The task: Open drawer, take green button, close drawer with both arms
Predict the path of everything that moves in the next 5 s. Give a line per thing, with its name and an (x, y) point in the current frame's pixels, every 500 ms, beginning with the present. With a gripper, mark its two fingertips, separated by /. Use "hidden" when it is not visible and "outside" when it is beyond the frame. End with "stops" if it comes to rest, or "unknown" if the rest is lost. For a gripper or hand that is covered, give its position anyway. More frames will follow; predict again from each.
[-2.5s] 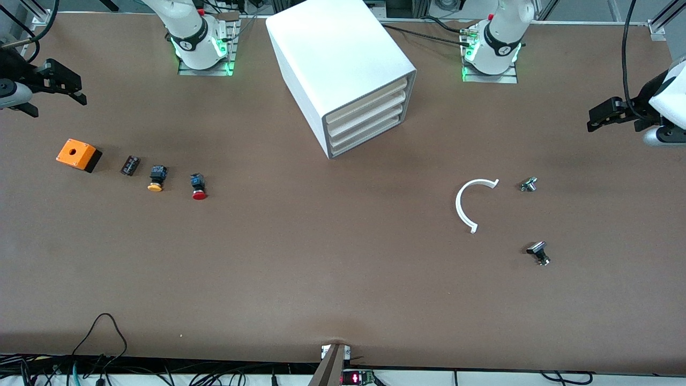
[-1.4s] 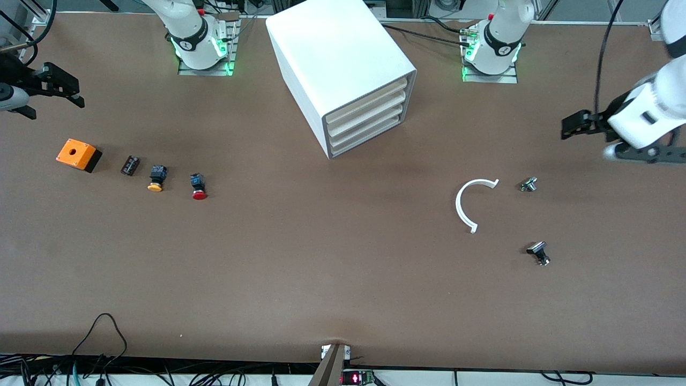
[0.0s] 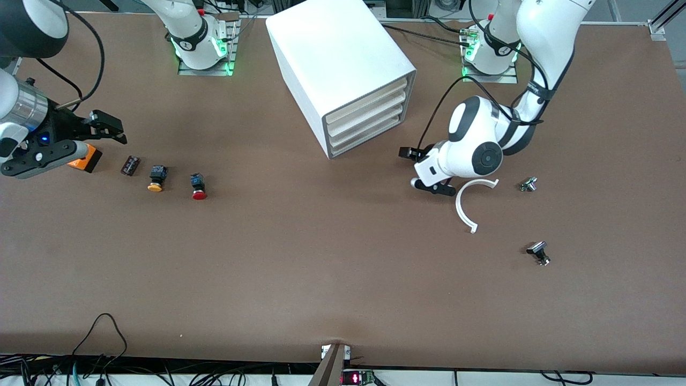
robot's left gripper: (402, 154)/(427, 160) (381, 145)/(405, 152) (373, 145)/(394, 152) (370, 146)/(393, 154) (374, 138)/(399, 147) (374, 128)/(398, 137) (365, 128)/(385, 136) (362, 128)/(382, 134) (367, 129)/(387, 137) (363, 124)/(382, 132) (365, 124)/(380, 130)
robot's right gripper: (85, 155)/(123, 141) (99, 165)/(138, 149) (109, 174)/(145, 152) (133, 184)/(157, 150) (165, 182)/(177, 144) (180, 180)/(189, 142) (179, 185)/(188, 148) (180, 188)/(189, 151) stops

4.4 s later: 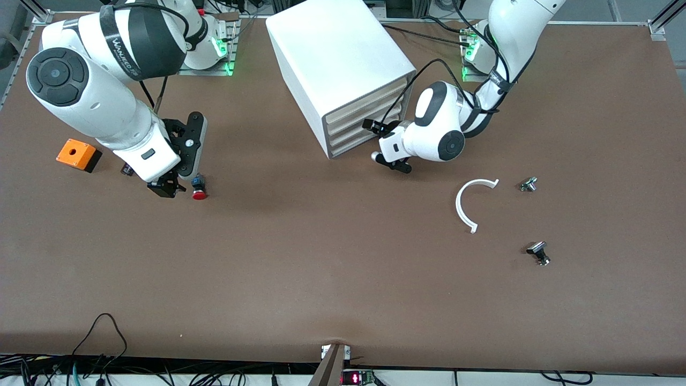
white drawer: (350, 108) (350, 108) (350, 108) (357, 115) (365, 122) (374, 132) (381, 140) stops
green push button: hidden hidden hidden hidden (370, 137) (376, 145) (384, 155) (386, 160) stops
robot's left gripper: (364, 125)/(383, 134) (364, 124)/(380, 131) (366, 124)/(374, 128) (369, 125)/(375, 128) (380, 139)/(386, 141) (392, 151)/(398, 153) (401, 162)/(407, 164) (411, 167)/(428, 171) (478, 169)/(507, 177) (547, 144)/(587, 150) (581, 135)/(624, 134)
robot's right gripper: (180, 189)/(189, 152) (181, 190)/(190, 153) (182, 190)/(191, 154) (182, 190)/(191, 154) (186, 202)/(196, 166) (237, 211)/(241, 174) (288, 201)/(285, 167) (310, 196)/(306, 163) (323, 186)/(314, 155) (356, 164)/(343, 135) (376, 167)/(361, 141)

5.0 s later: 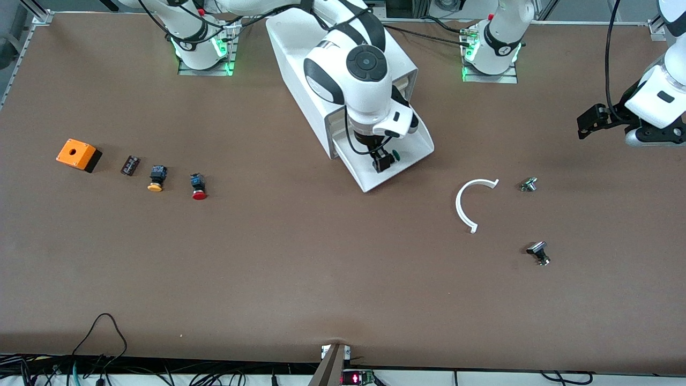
green push button: (386, 161) (386, 161) (386, 161) (386, 161) (386, 161) (386, 161) (385, 163) (381, 171) (376, 179) (340, 205) (302, 233)
robot's left gripper: (581, 135)/(625, 134) (591, 138)/(635, 134) (614, 140)/(660, 134) (607, 139)/(652, 135) (606, 140)/(651, 136) (605, 140)/(651, 136) stops
robot's right gripper: (377, 167)/(362, 141) (382, 171)/(367, 146) (383, 171)/(368, 147) (383, 173)/(369, 149) (387, 175)/(372, 152) (385, 173)/(375, 158) (385, 171)/(379, 161) (388, 171)/(381, 161) (370, 185)/(367, 173) (327, 217)/(332, 204) (290, 232)/(301, 223)

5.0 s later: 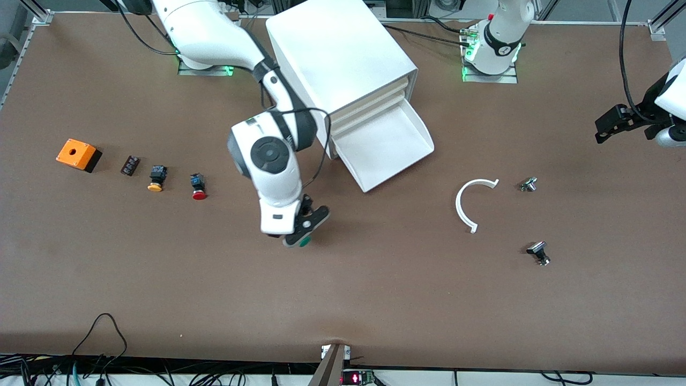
green push button: (298, 236) (242, 247) (205, 246) (190, 230) (183, 224) stops
robot's left gripper: (599, 139)/(645, 136) (578, 136)/(624, 136) (581, 136)/(627, 135) (581, 135)/(628, 134) (583, 133)/(630, 131) (582, 132)/(629, 130) (582, 131)/(629, 129) (577, 129)/(623, 128) (560, 134)/(604, 134) (492, 161)/(527, 152) (447, 176)/(476, 166)
robot's right gripper: (284, 234)/(295, 225) (232, 240)/(244, 232) (190, 244)/(202, 235) (180, 227)/(190, 218) (173, 223)/(182, 214) (167, 223)/(178, 210) (163, 232)/(182, 208) (144, 232)/(166, 203) (149, 217)/(177, 190) (98, 197)/(136, 176) (34, 159)/(78, 142)

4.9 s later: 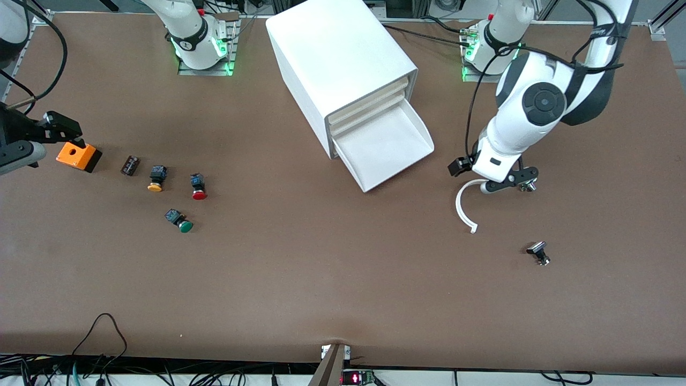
white drawer: (382, 145) (382, 145) (381, 144) (374, 135) (360, 119) (350, 108) stops
robot's left gripper: (454, 173)/(484, 163) (419, 180)/(446, 169) (395, 178)/(420, 165) (388, 170)/(412, 159) (370, 149)/(394, 138) (367, 138)/(391, 126) (373, 144)/(398, 132) (442, 177)/(472, 168) (524, 151)/(563, 148) (586, 134)/(629, 134) (595, 137)/(640, 137)
robot's right gripper: (38, 162)/(81, 145) (37, 140)/(81, 130) (17, 130)/(64, 123) outside/(43, 105) (15, 119)/(62, 112) (26, 119)/(71, 110) (28, 120)/(73, 109) stops

